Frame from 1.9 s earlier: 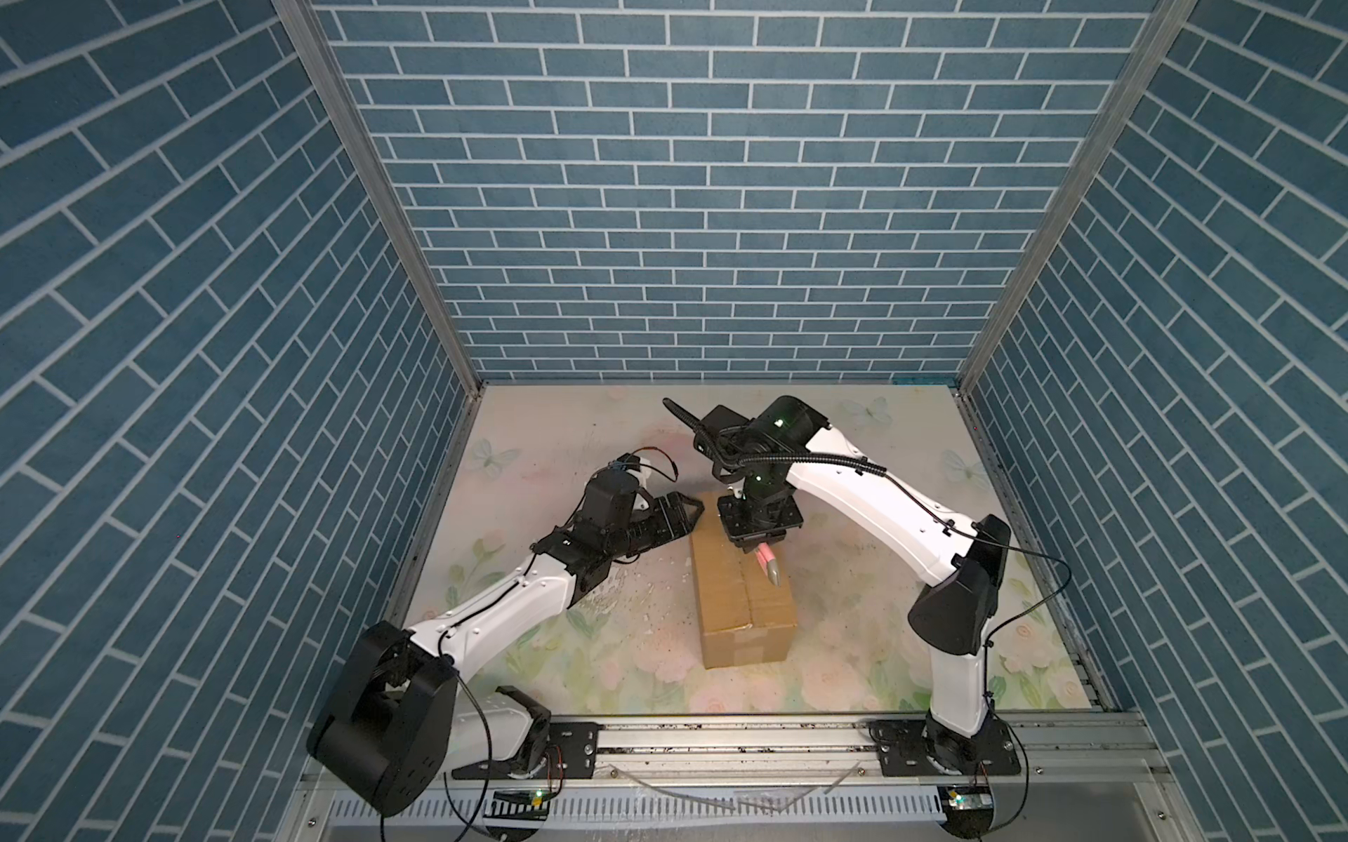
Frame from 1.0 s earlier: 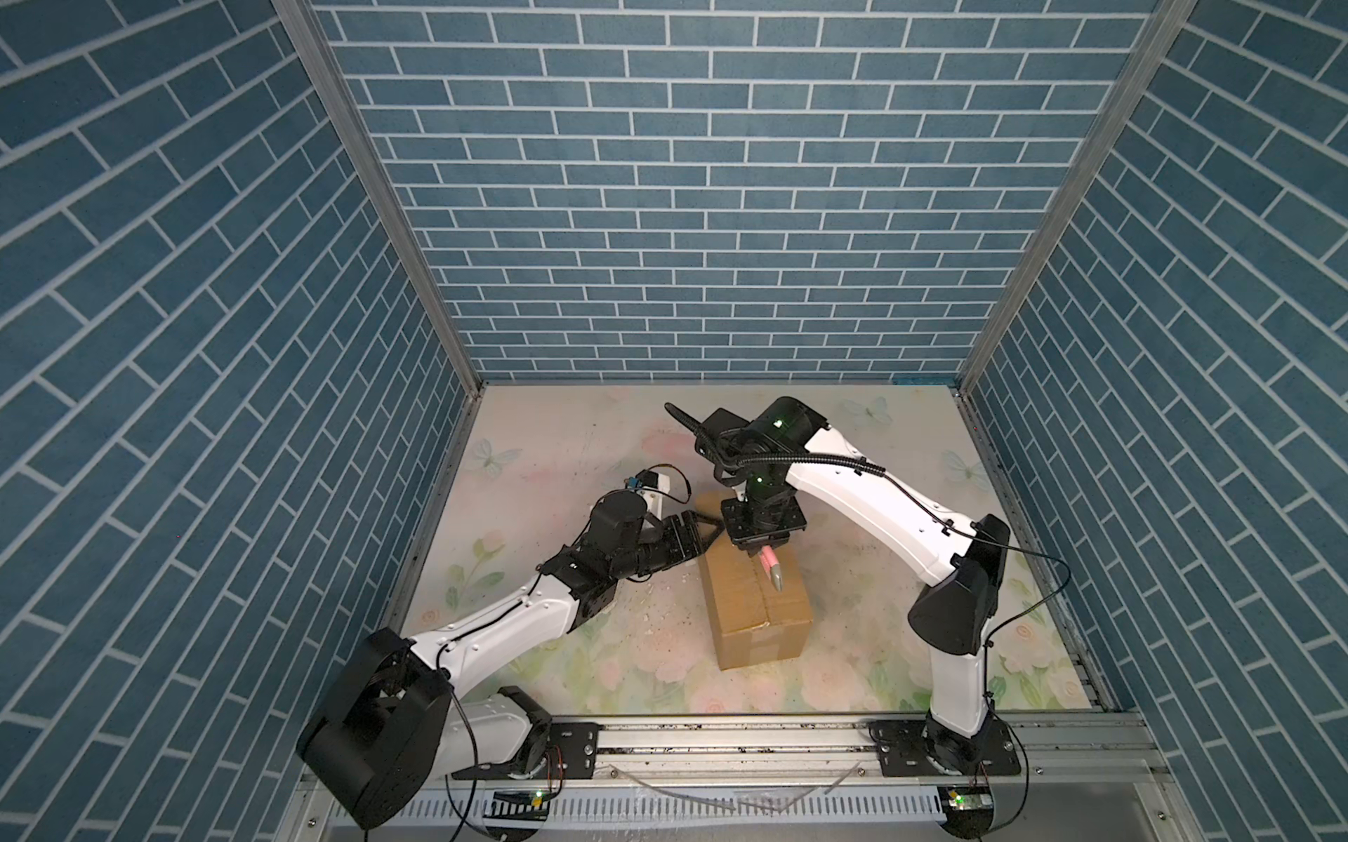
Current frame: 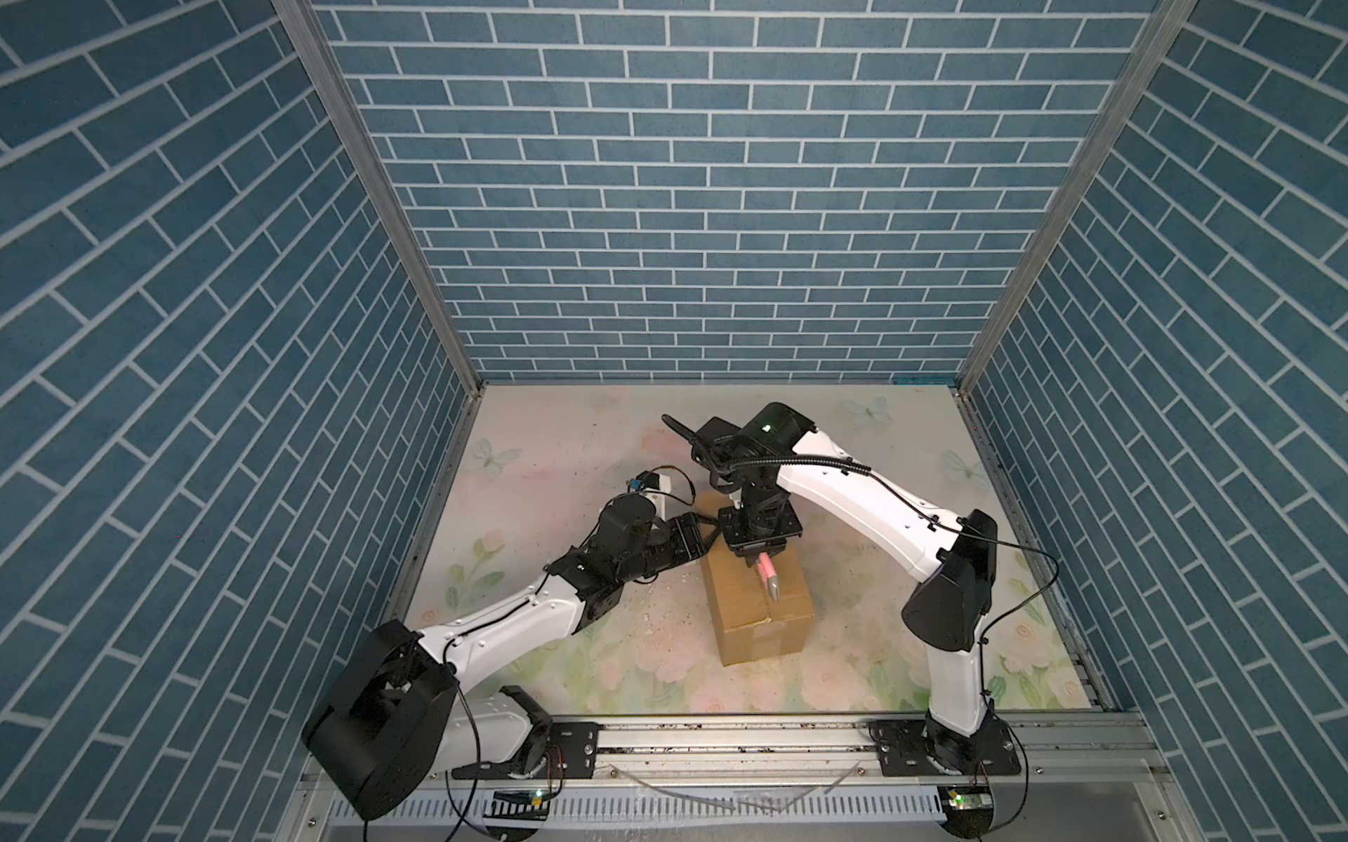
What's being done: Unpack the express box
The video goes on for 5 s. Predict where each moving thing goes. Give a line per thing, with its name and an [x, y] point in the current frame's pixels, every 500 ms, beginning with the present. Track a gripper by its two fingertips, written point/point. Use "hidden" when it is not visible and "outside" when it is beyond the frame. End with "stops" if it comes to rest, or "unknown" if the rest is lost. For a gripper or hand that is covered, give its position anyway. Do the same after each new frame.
pink utility knife: [760, 558] [772, 554] [783, 535] [773, 485] [753, 466] [755, 460] [756, 456] [753, 446] [749, 434] [744, 423] [741, 408]
robot's left gripper: [700, 536]/[721, 526] [699, 534]/[721, 525] [681, 507]/[710, 498] [716, 475]/[732, 467] [738, 449]/[746, 442] [748, 429]/[751, 425] [752, 418]/[752, 415] [751, 411]/[751, 411] [740, 407]/[740, 405] [734, 390]/[734, 389] [730, 372]/[730, 371]
robot's right gripper: [750, 563]/[758, 562] [753, 571]/[761, 570] [770, 536]/[778, 535] [746, 480]/[753, 480] [734, 476]/[740, 475] [732, 465]/[737, 465] [732, 459]/[737, 459] [735, 452]/[743, 453] [741, 449]/[753, 450] [741, 429]/[751, 432] [729, 418]/[736, 422]

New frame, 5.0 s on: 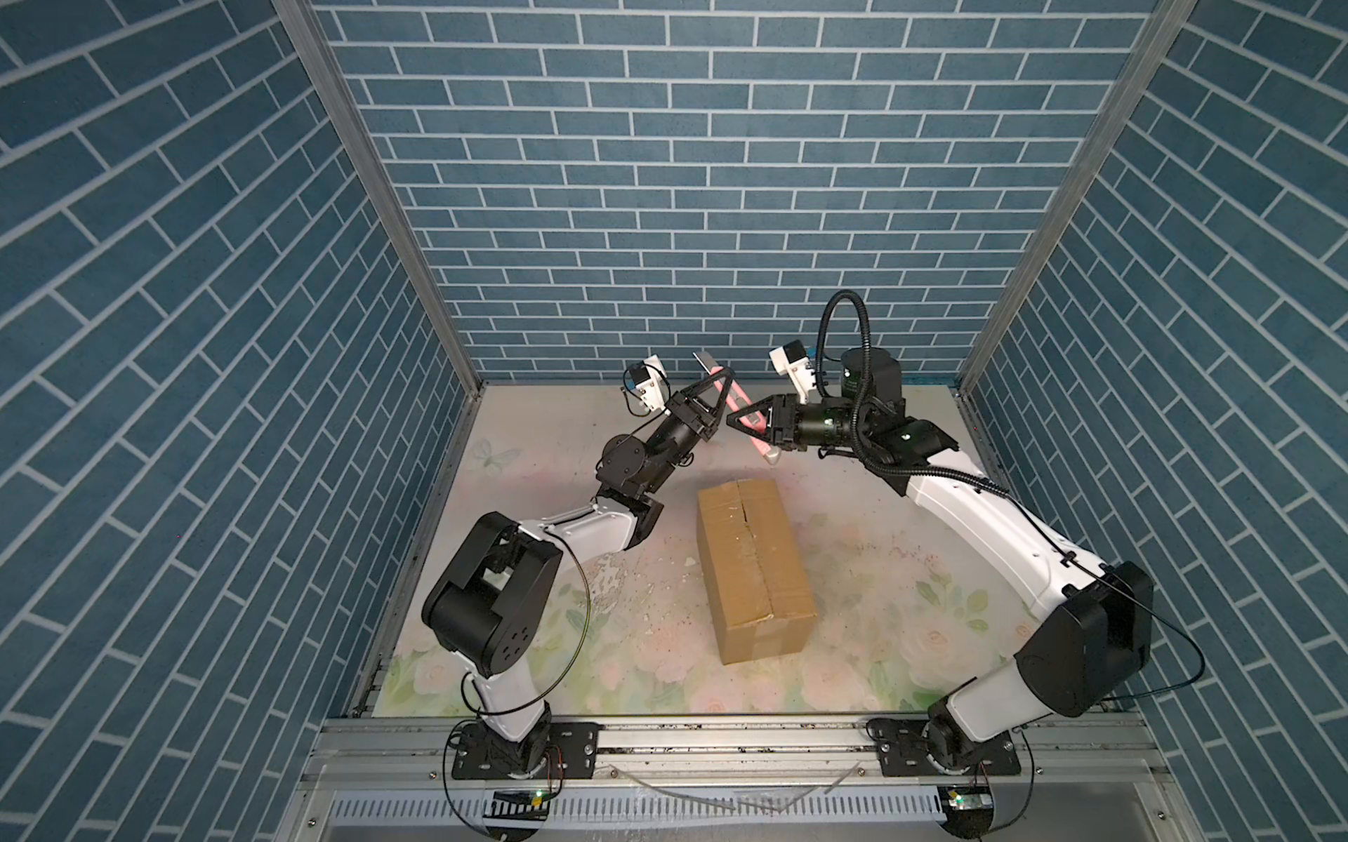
pink utility knife: [741, 408] [739, 406] [739, 406] [755, 413] [793, 425] [801, 494] [793, 520] [777, 523] [773, 524] stops
robot's left gripper: [730, 372]/[730, 371] [728, 370]/[727, 368] [727, 368]/[726, 366] [730, 381]/[729, 373] [714, 432]/[723, 419] [691, 513]/[724, 502] [694, 529]/[726, 517] [696, 526]/[727, 514] [699, 520]/[728, 507] stops
robot's right gripper: [729, 418]/[736, 422] [727, 408]/[730, 410] [725, 406]/[727, 408] [733, 410]/[736, 413] [777, 414]/[783, 415] [799, 514]/[808, 513] [780, 525]/[789, 522] [765, 529]/[774, 526] [763, 531]/[771, 528] [761, 533]/[769, 530] [753, 521]/[761, 518]

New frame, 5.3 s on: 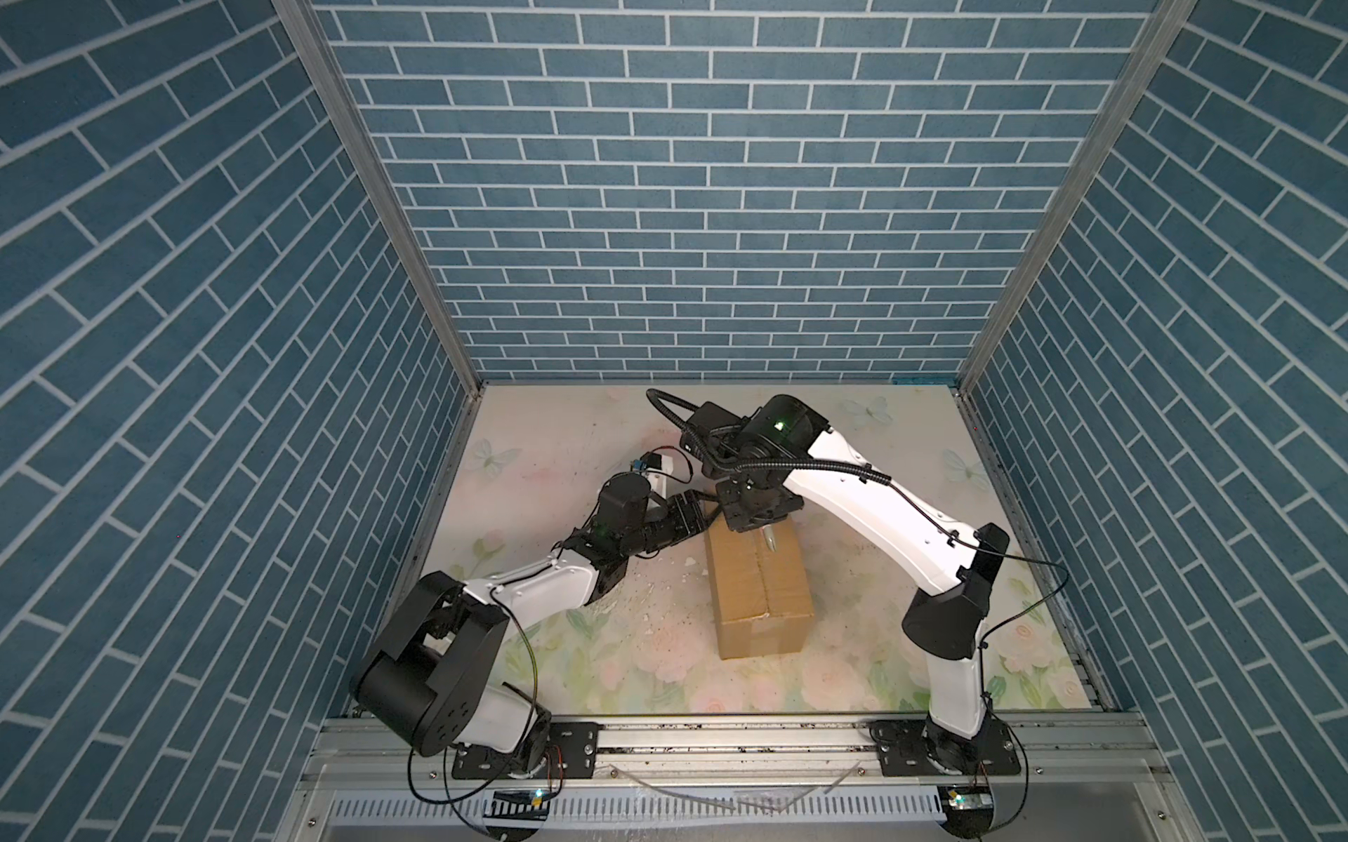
pink utility knife: [760, 514] [760, 520] [762, 528] [766, 539] [768, 550] [769, 555] [771, 554] [771, 554] [771, 555] [769, 570] [777, 583]
robot's left gripper: [703, 514]/[723, 503] [703, 513]/[724, 503] [701, 512]/[722, 502] [699, 510]/[721, 500] [687, 520]/[714, 508] [667, 579]/[702, 577] [662, 650]/[705, 667] [680, 639]/[730, 668] [685, 619]/[736, 642] [690, 609]/[743, 628] [688, 604]/[742, 622]
robot's right gripper: [752, 516]/[761, 514] [756, 525]/[765, 523] [760, 534]/[768, 531] [759, 546]/[767, 544] [761, 557]/[769, 555] [764, 558]/[773, 556] [765, 558]/[774, 557] [766, 559]/[774, 557] [765, 560]/[773, 558] [760, 576]/[768, 575] [767, 590]/[775, 589]

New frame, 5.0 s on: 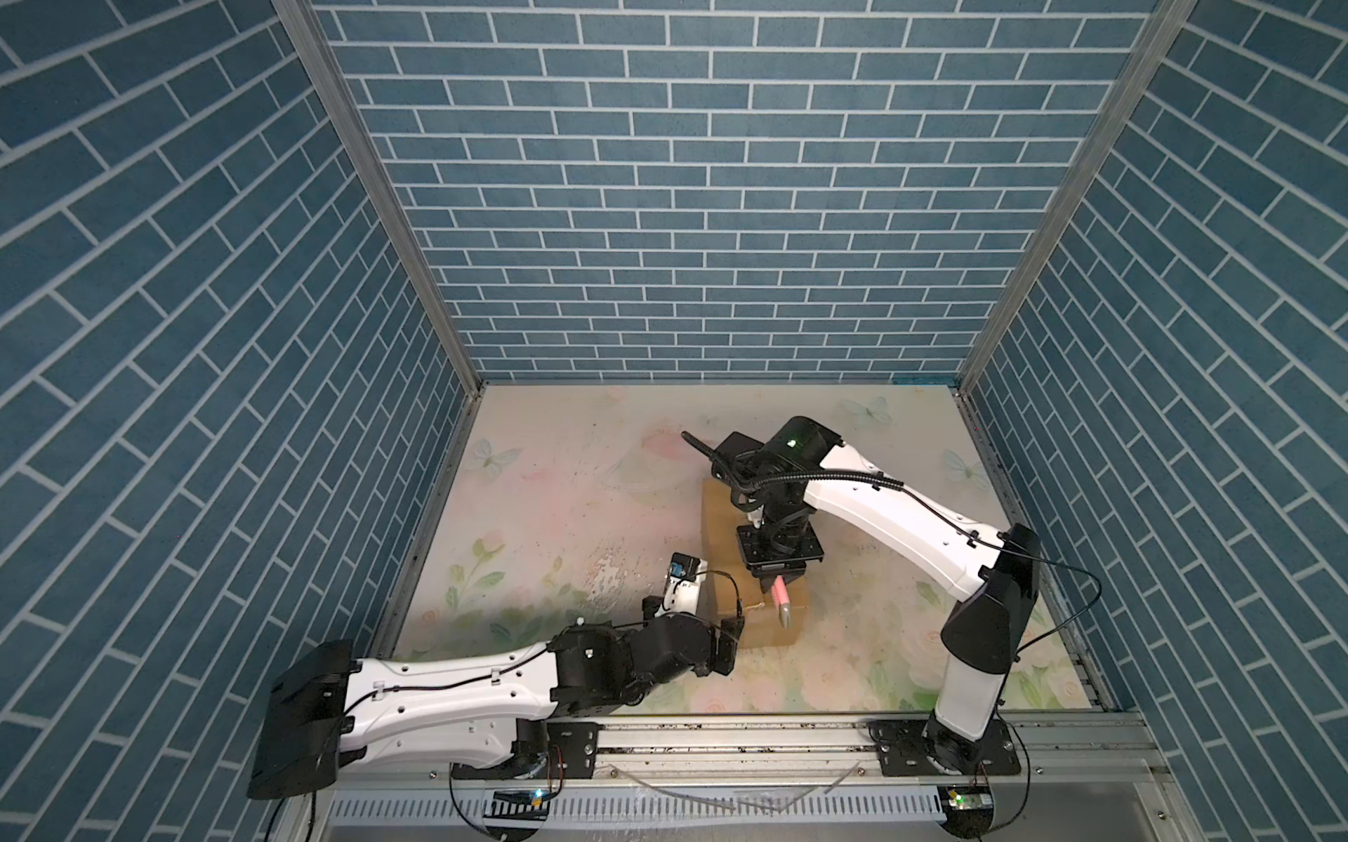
pink utility knife: [777, 583] [792, 585] [817, 526] [802, 496] [788, 465] [778, 466] [770, 460] [755, 447] [739, 434] [710, 392] [712, 373]
robot's left gripper: [688, 604]/[742, 622] [688, 593]/[741, 607] [688, 537]/[730, 539] [734, 481]/[752, 476] [755, 447]/[769, 445] [774, 428]/[783, 425] [775, 414]/[776, 413] [769, 409]/[770, 408] [731, 392]/[731, 390] [686, 356]/[686, 353] [691, 339]/[691, 336]
robot's right gripper: [767, 590]/[775, 589] [780, 586]/[789, 586] [804, 535]/[812, 534] [772, 494]/[778, 494] [768, 482]/[774, 482] [759, 481]/[765, 480] [752, 473]/[757, 472] [747, 464]/[753, 464] [754, 430]/[770, 432] [759, 402]/[777, 410] [729, 376]/[744, 389]

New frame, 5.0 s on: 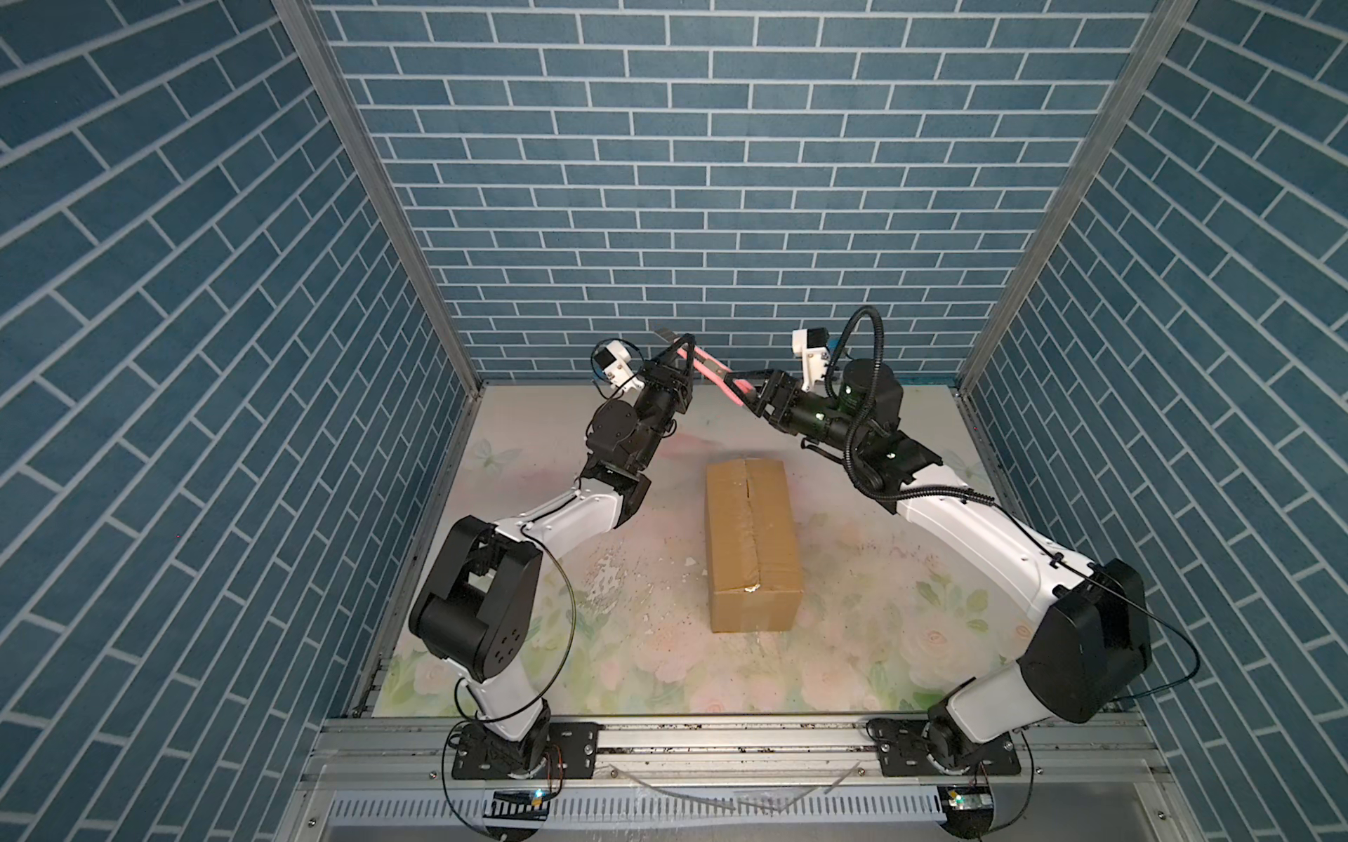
robot's left gripper: [691, 339]/[691, 336] [695, 342]/[695, 339] [695, 339]/[695, 336] [695, 333]/[694, 330] [695, 332]/[695, 329] [691, 331]/[690, 328] [694, 331]/[694, 328] [690, 327]/[689, 324] [687, 325]/[686, 322] [687, 330]/[686, 327] [709, 365]/[708, 352]
robot's right gripper: [729, 376]/[744, 389] [721, 365]/[733, 378] [716, 355]/[727, 367] [713, 364]/[723, 375] [712, 367]/[720, 377] [708, 366]/[716, 376] [705, 367]/[713, 377] [705, 364]/[710, 370] [704, 365]/[706, 367] [705, 368]/[706, 371] [718, 381]/[721, 383]

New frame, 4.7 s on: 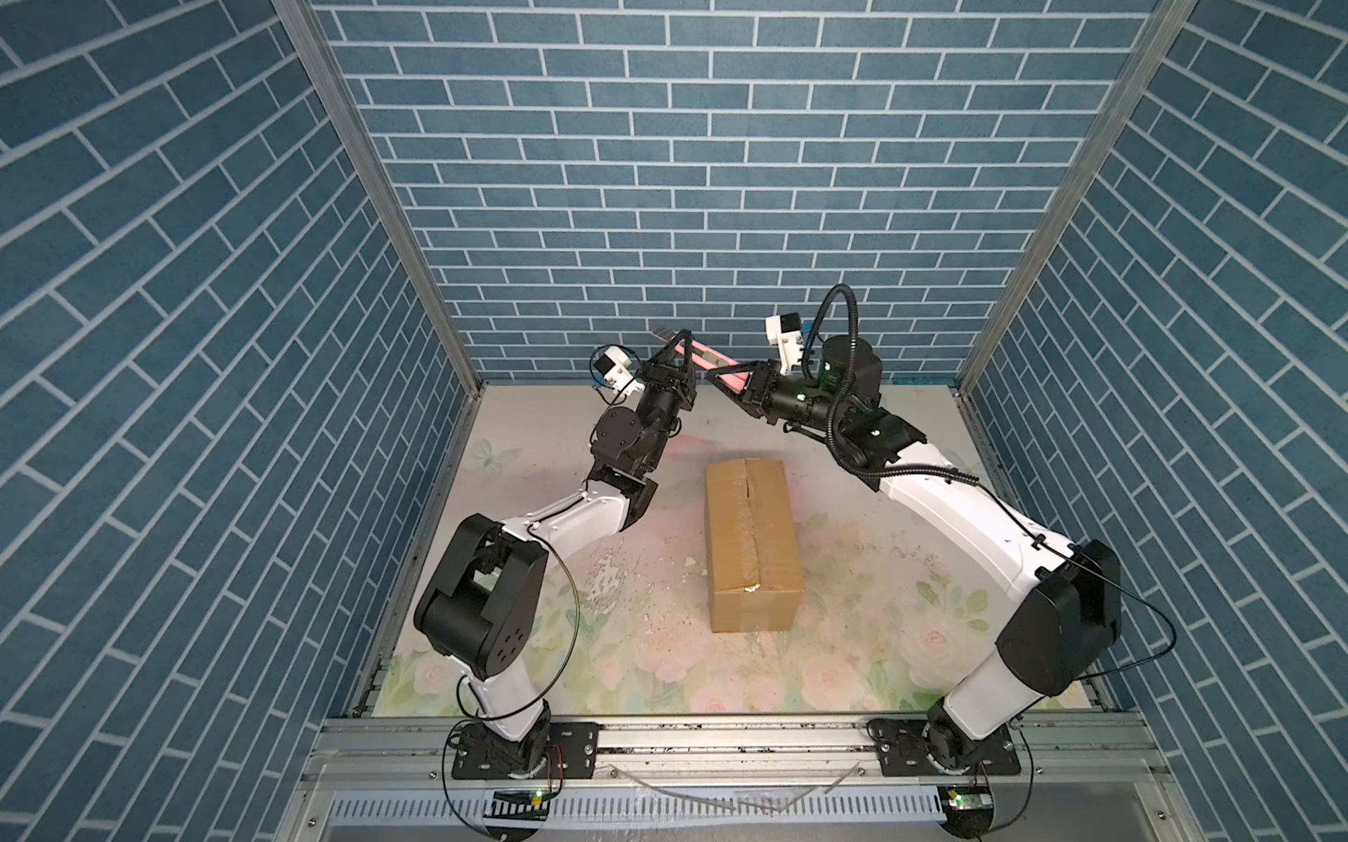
pink utility knife: [712, 364] [731, 381] [761, 428] [792, 476] hidden hidden hidden hidden hidden hidden hidden
robot's left gripper: [691, 336]/[690, 333] [708, 374]/[707, 358] [699, 437]/[718, 421] [696, 521]/[727, 511] [703, 514]/[734, 504] [709, 493]/[739, 484] stops
robot's right gripper: [709, 374]/[711, 376] [725, 389]/[728, 392] [779, 398]/[785, 399] [798, 488]/[806, 487] [793, 503]/[801, 501] [780, 496]/[787, 495] [768, 496]/[775, 494] [762, 499]/[769, 498] [760, 496]/[768, 495] [755, 503]/[763, 502] [749, 511]/[757, 510]

